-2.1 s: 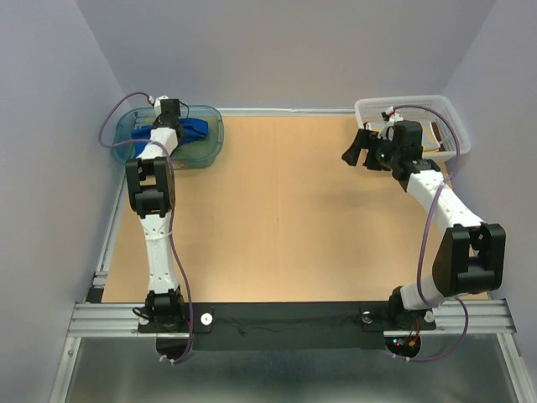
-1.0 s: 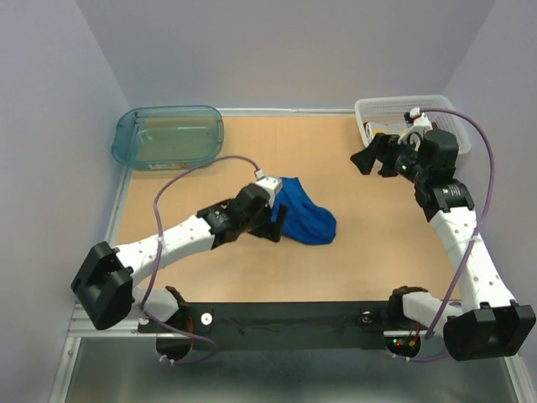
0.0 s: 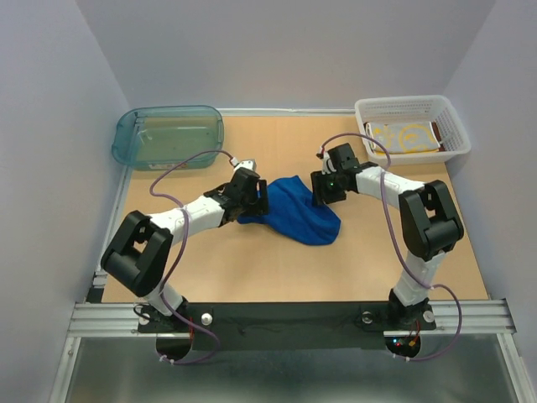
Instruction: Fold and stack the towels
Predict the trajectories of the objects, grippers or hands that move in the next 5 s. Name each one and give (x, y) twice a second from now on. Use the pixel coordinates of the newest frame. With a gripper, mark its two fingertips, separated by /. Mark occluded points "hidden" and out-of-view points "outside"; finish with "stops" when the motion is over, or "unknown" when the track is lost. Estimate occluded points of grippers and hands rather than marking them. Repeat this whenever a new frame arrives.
blue towel: (294, 211) (290, 211) (284, 181) (281, 226) (273, 236) (273, 236) (269, 239) (262, 243) stops
robot's left gripper: (244, 208)/(266, 207) (249, 214)/(253, 214) (229, 208)/(230, 208) (218, 231)/(232, 226) (236, 194)/(258, 194) (273, 203)/(291, 208) (256, 227)/(273, 231) (238, 239)/(254, 240) (238, 242)/(253, 243) (250, 226)/(265, 226) (254, 235)/(265, 236)
robot's right gripper: (311, 203)/(323, 201) (319, 201)/(319, 201) (340, 140)/(340, 140) (342, 211)/(346, 211) (341, 219)/(357, 222) (347, 214)/(361, 216) (341, 208)/(349, 209) (334, 187)/(334, 187) (352, 186)/(354, 187) (292, 204)/(305, 194) (294, 199)/(305, 193)

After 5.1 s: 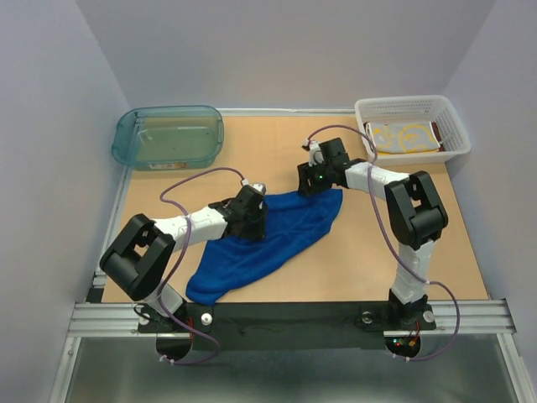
blue towel: (265, 241) (269, 237) (270, 236) (270, 236) (270, 236) (270, 236) (270, 235) (269, 235) (276, 207) (284, 172) (292, 137)
robot's left gripper: (254, 235)/(265, 236) (244, 244)/(259, 245) (246, 190)/(272, 190) (253, 173)/(278, 179) (256, 172)/(279, 179) (258, 175)/(281, 181) (262, 177)/(279, 181) (269, 176)/(276, 177) (263, 173)/(263, 173) (239, 52)/(239, 52) (241, 79)/(241, 79)
robot's right gripper: (300, 192)/(311, 188) (314, 177)/(329, 178) (342, 181)/(358, 183) (344, 192)/(359, 194) (345, 191)/(354, 192) (344, 193)/(346, 193) (345, 194)/(345, 194) (346, 193)/(346, 193) (343, 173)/(343, 173) (350, 62)/(350, 62) (390, 59)/(390, 59)

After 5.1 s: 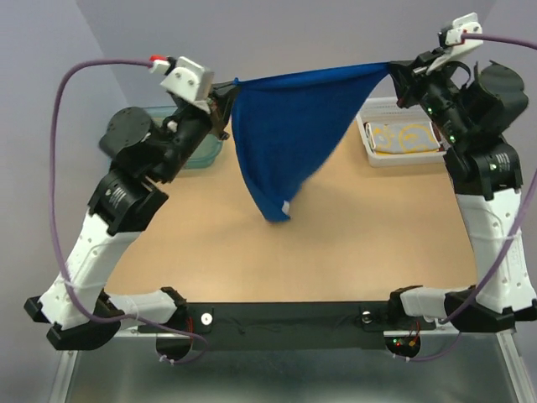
blue towel: (294, 130) (293, 171) (289, 185) (293, 160) (296, 167) (298, 177) (288, 176) (286, 179) (287, 190) (288, 195) (288, 200)
robot's left gripper: (236, 81)/(236, 81) (233, 96)/(233, 96) (241, 104)/(241, 104) (234, 90)/(234, 90) (219, 111)/(219, 111) (233, 81)/(233, 81) (237, 99)/(237, 99) (241, 115)/(241, 115) (240, 138)/(240, 138) (241, 163)/(241, 163) (244, 196)/(244, 196)
robot's right gripper: (397, 59)/(397, 59) (401, 68)/(401, 68) (352, 101)/(352, 101) (381, 77)/(381, 77) (405, 91)/(405, 91) (373, 69)/(373, 69) (337, 104)/(337, 104) (338, 112)/(338, 112) (338, 137)/(338, 137) (342, 150)/(342, 150) (341, 184)/(341, 184)

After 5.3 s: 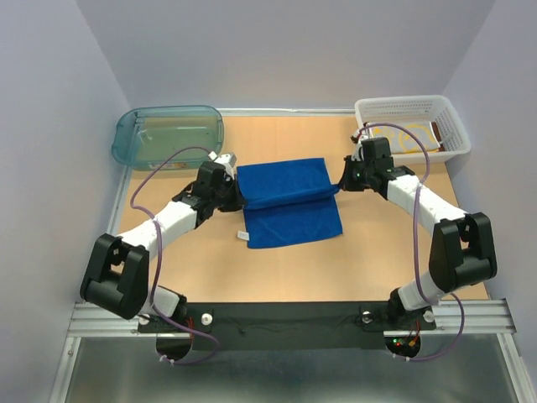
blue towel: (289, 203) (289, 203) (289, 204) (290, 201) (289, 194) stops
robot's left gripper: (244, 202)/(244, 202) (243, 185)/(243, 185) (246, 213)/(246, 213) (249, 226)/(249, 226) (245, 197)/(245, 197) (240, 202)/(241, 202) (226, 220)/(248, 215) (210, 210)/(234, 205) (202, 206)/(227, 201) (203, 207)/(227, 202) (225, 220)/(241, 215)
robot's right gripper: (341, 183)/(341, 183) (343, 163)/(343, 163) (344, 192)/(344, 192) (341, 205)/(341, 205) (336, 192)/(336, 192) (336, 188)/(336, 188) (329, 201)/(339, 202) (281, 198)/(291, 193) (268, 218)/(276, 210) (271, 238)/(278, 229) (289, 227)/(299, 220)

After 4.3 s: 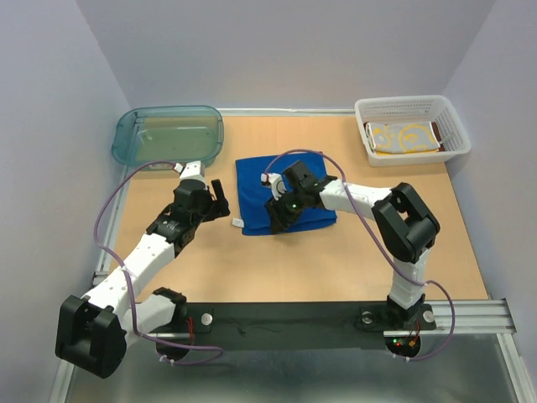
robot's left gripper: (202, 206)/(226, 202) (214, 215)/(234, 208) (235, 227)/(248, 222) (242, 221)/(248, 219) (241, 228)/(243, 227) (241, 227)/(242, 227) (241, 227)/(242, 227) (241, 227)/(242, 227) (241, 228)/(242, 227) (240, 215)/(241, 214) (239, 233)/(240, 232)
robot's right gripper: (270, 232)/(277, 224) (276, 240)/(284, 230) (329, 200)/(341, 200) (332, 205)/(343, 207) (331, 209)/(342, 213) (330, 211)/(337, 215) (332, 213)/(334, 214) (331, 211)/(334, 212) (330, 212)/(333, 213) (333, 195)/(333, 195) (337, 216)/(337, 216)

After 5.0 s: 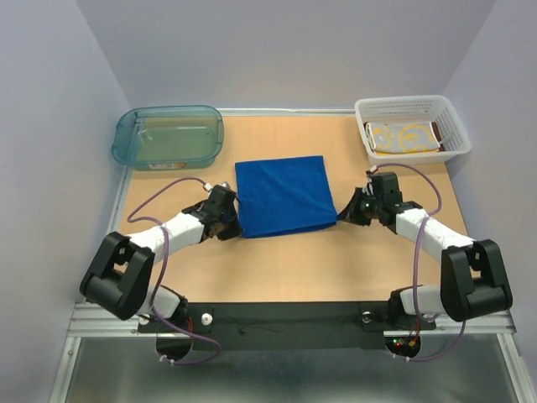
blue towel: (285, 197) (288, 201) (288, 201) (288, 201) (284, 212) (284, 212) (287, 209) stops
robot's left gripper: (239, 233)/(240, 232) (240, 235)/(241, 234) (231, 216)/(248, 210) (246, 225)/(252, 223) (237, 240)/(248, 236) (245, 169)/(250, 167) (241, 180)/(243, 179) (217, 167)/(242, 162) (220, 152)/(245, 159) (231, 147)/(252, 157) (241, 157)/(253, 164)
robot's right gripper: (337, 216)/(337, 216) (336, 229)/(338, 230) (335, 201)/(342, 203) (327, 222)/(331, 223) (336, 225)/(340, 227) (318, 162)/(322, 164) (317, 168)/(320, 170) (327, 158)/(334, 157) (326, 166)/(332, 164) (327, 167)/(331, 165) (327, 167)/(327, 167)

